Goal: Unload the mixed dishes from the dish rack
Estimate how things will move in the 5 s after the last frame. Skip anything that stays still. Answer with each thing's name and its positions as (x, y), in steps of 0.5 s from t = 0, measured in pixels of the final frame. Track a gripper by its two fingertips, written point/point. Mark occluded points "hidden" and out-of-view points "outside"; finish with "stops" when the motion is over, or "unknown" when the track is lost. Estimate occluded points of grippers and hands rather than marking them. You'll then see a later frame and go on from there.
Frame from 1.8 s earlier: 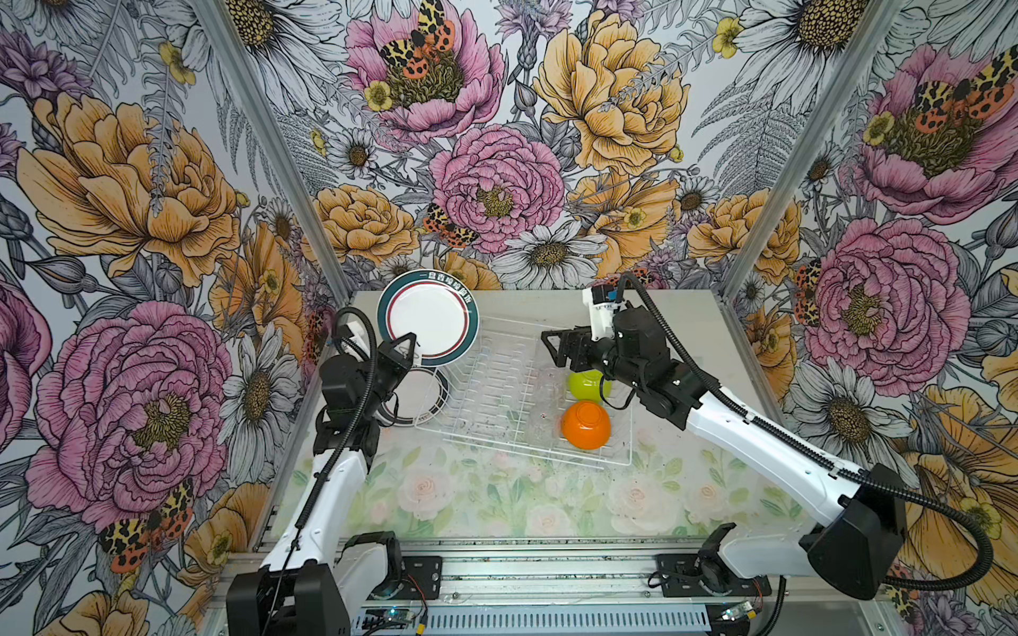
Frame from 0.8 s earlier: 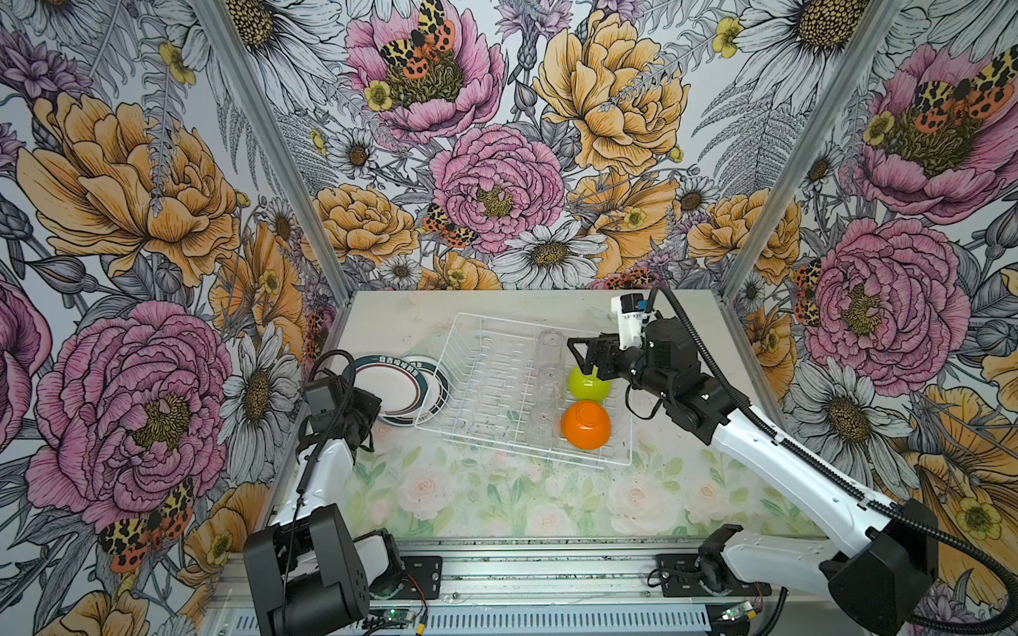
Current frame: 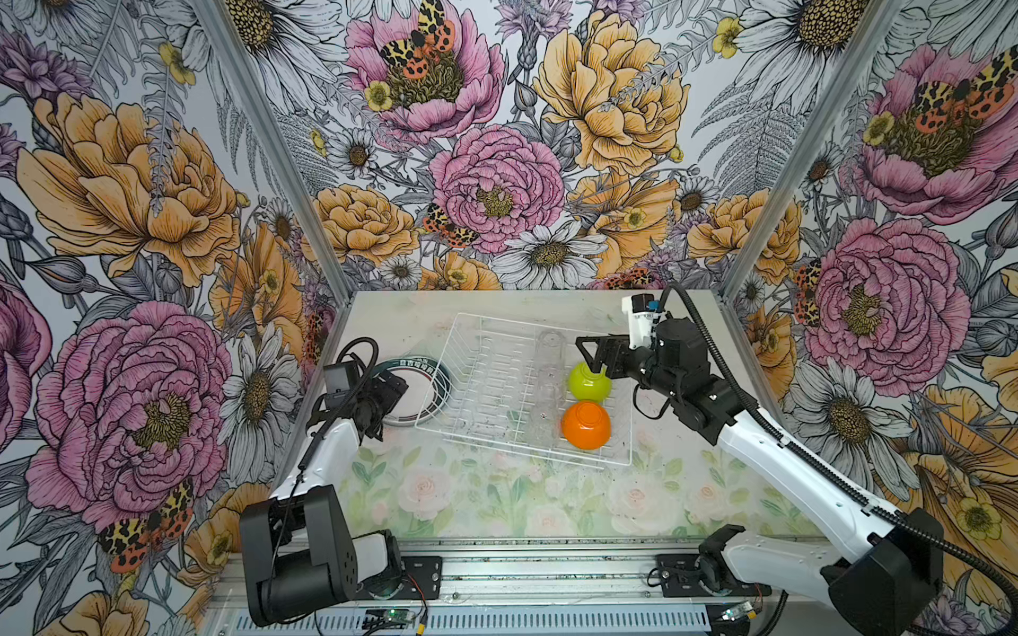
white wire dish rack: (531, 388) (531, 388) (531, 388) (531, 388) (531, 388) (535, 388) (539, 381) (543, 375) stops
lime green bowl: (589, 382) (589, 382) (589, 382) (589, 382) (589, 382) (589, 380) (586, 367) (589, 358) (600, 361) stops
orange bowl: (585, 425) (585, 425) (585, 425) (585, 425) (585, 425) (588, 424) (590, 411) (595, 400) (603, 402) stops
clear glass cup: (544, 415) (544, 415) (544, 415) (544, 415) (544, 415) (547, 415) (550, 406) (555, 400) (563, 402) stops
left gripper: (398, 374)/(406, 388) (405, 374)/(418, 393) (412, 370)/(426, 394) (409, 369)/(423, 396) (443, 362)/(449, 387) (466, 361)/(466, 384) (469, 367)/(469, 390) (469, 371)/(469, 395) (471, 370)/(469, 396) (471, 367)/(468, 396) (479, 362)/(472, 391)
right gripper: (576, 339)/(593, 370) (580, 347)/(597, 378) (589, 355)/(604, 386) (601, 361)/(611, 391) (611, 370)/(615, 397) (618, 371)/(618, 396) (616, 354)/(616, 379) (618, 344)/(619, 370) (632, 341)/(632, 366) (620, 346)/(620, 375) (593, 362)/(594, 390)

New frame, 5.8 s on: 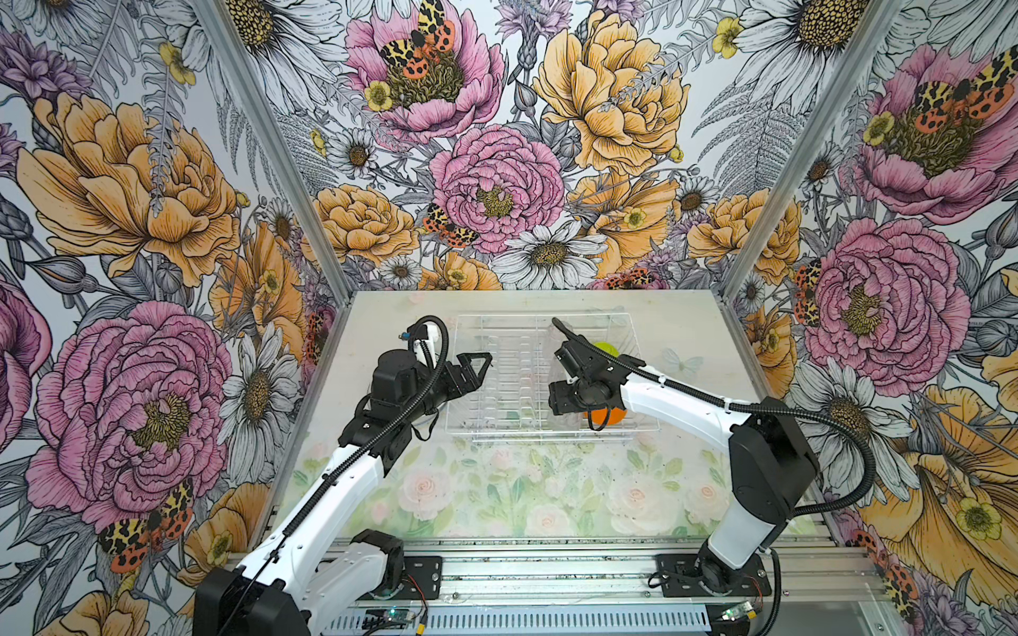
clear glass cup: (563, 402) (557, 392) (542, 373) (532, 351) (527, 343) (525, 341) (522, 341) (512, 336) (487, 315) (429, 311) (379, 318)
left gripper: (491, 355)/(479, 383) (495, 353)/(482, 382) (504, 353)/(491, 383) (514, 353)/(499, 385) (518, 347)/(500, 381) (524, 349)/(506, 379) (529, 355)/(510, 381) (516, 349)/(501, 376) (490, 326)/(486, 352) (437, 310)/(441, 332) (390, 302)/(396, 320)
right gripper: (550, 386)/(553, 413) (553, 372)/(552, 398) (548, 347)/(537, 367) (547, 321)/(527, 340) (546, 314)/(521, 331) (550, 309)/(521, 326) (553, 307)/(523, 323) (553, 318)/(523, 335) (576, 324)/(548, 336) (586, 337)/(562, 350) (593, 350)/(571, 364)

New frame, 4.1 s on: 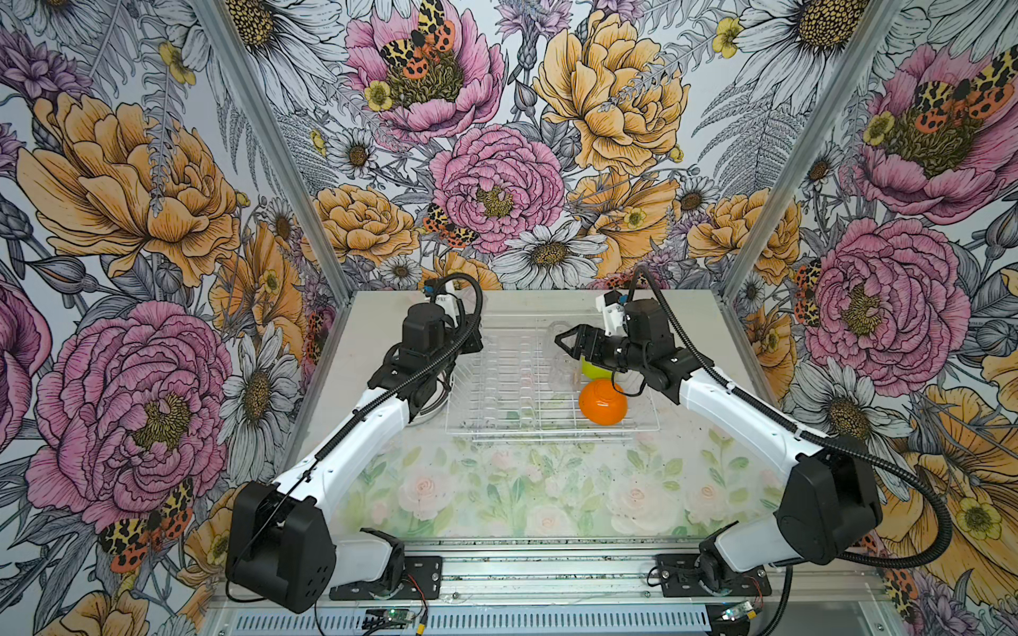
clear glass cup: (469, 305) (419, 312) (376, 323) (366, 342) (361, 350) stops
left gripper: (476, 316)/(477, 342) (428, 308)/(432, 329) (388, 305)/(394, 322) (381, 318)/(384, 338) (380, 319)/(386, 341) (396, 308)/(407, 332) (432, 309)/(439, 335) (474, 337)/(475, 363) (489, 339)/(487, 364) (503, 342)/(497, 368) (515, 353)/(503, 380)
right gripper: (581, 326)/(555, 339) (588, 339)/(564, 353) (593, 350)/(571, 365) (594, 351)/(572, 366) (595, 351)/(573, 366) (595, 346)/(573, 361) (586, 338)/(569, 353) (555, 344)/(551, 367) (555, 348)/(553, 371) (555, 349)/(553, 372) (559, 334)/(544, 354)

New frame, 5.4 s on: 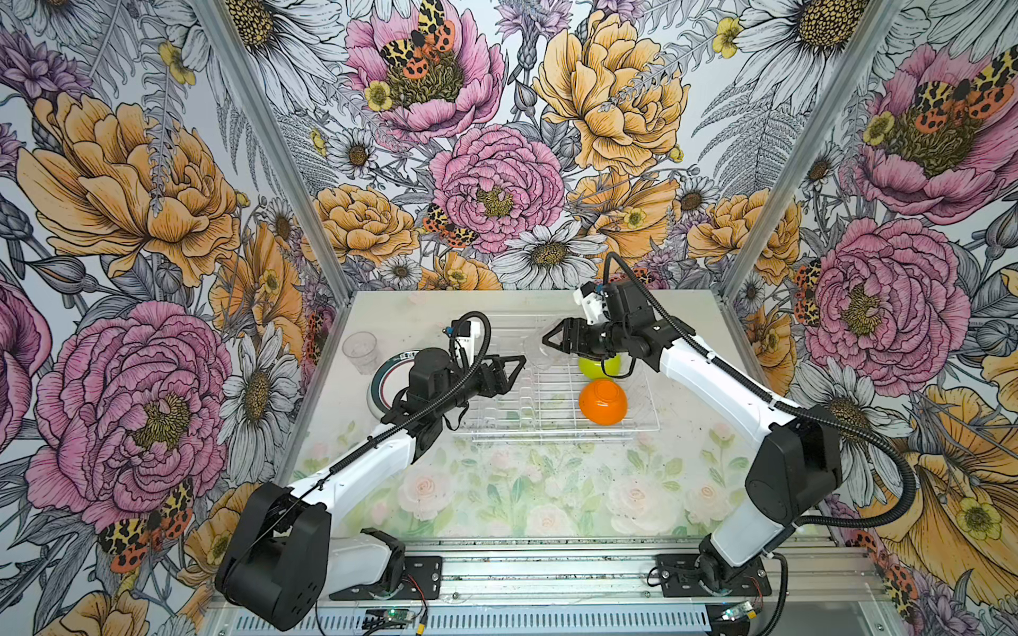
clear glass cup: (546, 348) (541, 339) (539, 337) (539, 335) (531, 335) (509, 334) (458, 330) (401, 339) hidden (345, 385) (345, 388)
left gripper: (525, 358)/(509, 388) (538, 356)/(520, 388) (544, 348)/(525, 380) (547, 347)/(530, 373) (539, 348)/(524, 373) (514, 345)/(506, 369) (468, 339)/(471, 363) (396, 350)/(407, 369) (360, 364)/(368, 384) (354, 368)/(353, 393) (357, 359)/(356, 389)
right gripper: (566, 320)/(542, 340) (571, 313)/(541, 332) (569, 315)/(538, 332) (571, 309)/(539, 325) (570, 313)/(538, 329) (569, 318)/(539, 334) (569, 322)/(540, 336) (570, 334)/(542, 348) (579, 341)/(552, 355) (591, 348)/(565, 361) (596, 350)/(571, 363)

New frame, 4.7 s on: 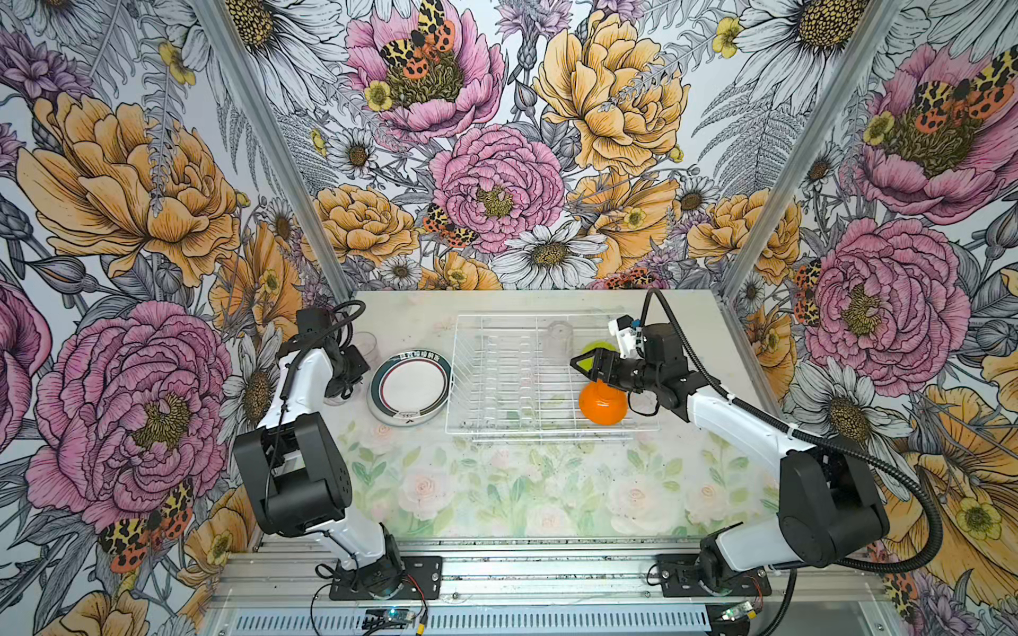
left gripper: (353, 369)/(350, 394) (359, 353)/(359, 385) (374, 343)/(383, 367) (395, 348)/(406, 374) (433, 365)/(441, 393) (467, 381)/(470, 413) (471, 383)/(474, 417) (475, 382)/(477, 417) stops
right gripper: (595, 350)/(569, 363) (596, 350)/(573, 363) (598, 351)/(573, 364) (605, 359)/(579, 371) (605, 367)/(580, 378) (584, 370)/(560, 384) (564, 348)/(544, 362) (554, 331)/(544, 347) (551, 329)/(544, 347) stops

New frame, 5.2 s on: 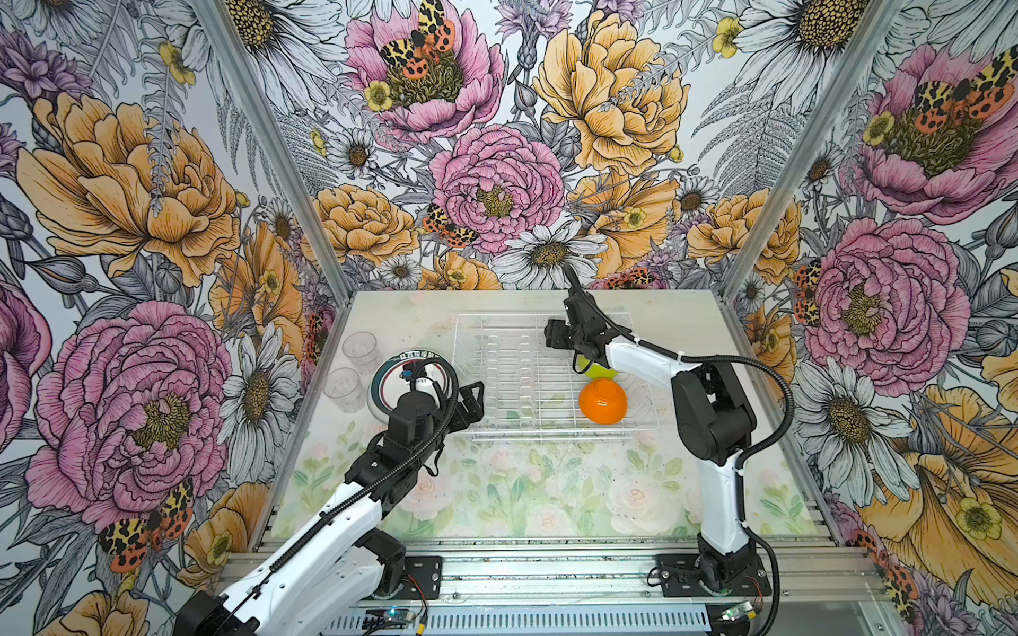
clear glass cup: (557, 339) (562, 345) (550, 338) (545, 337) (543, 338) (542, 338) (530, 335) (500, 333) (438, 341) (387, 356) hidden
left gripper: (482, 383)/(480, 417) (498, 377)/(491, 410) (523, 360)/(512, 393) (539, 350)/(528, 383) (548, 346)/(537, 378) (550, 344)/(539, 377) (539, 341)/(530, 373) (508, 338)/(505, 369) (445, 347)/(450, 376) (387, 369)/(399, 393) (370, 384)/(381, 406)
right gripper: (549, 321)/(546, 343) (568, 326)/(557, 342) (569, 315)/(546, 324) (569, 315)/(541, 321) (570, 316)/(540, 321) (570, 316)/(538, 321) (565, 318)/(532, 323) (565, 319)/(533, 324) (569, 322)/(542, 328) (578, 334)/(555, 340) (600, 346)/(580, 350)

